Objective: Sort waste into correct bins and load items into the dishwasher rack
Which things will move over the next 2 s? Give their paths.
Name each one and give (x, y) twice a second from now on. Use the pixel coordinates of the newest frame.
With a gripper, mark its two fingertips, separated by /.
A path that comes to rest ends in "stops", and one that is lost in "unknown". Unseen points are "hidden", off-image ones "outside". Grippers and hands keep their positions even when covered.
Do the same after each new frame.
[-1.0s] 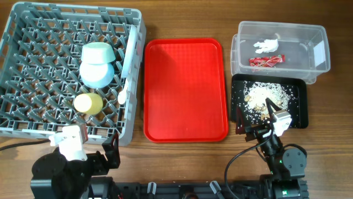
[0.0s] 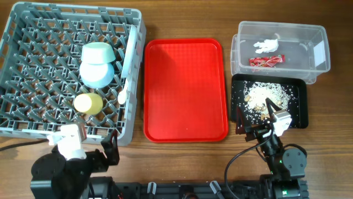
robot's left gripper: (82, 134)/(115, 131) (90, 113)/(119, 111) (94, 106)/(121, 105) stops

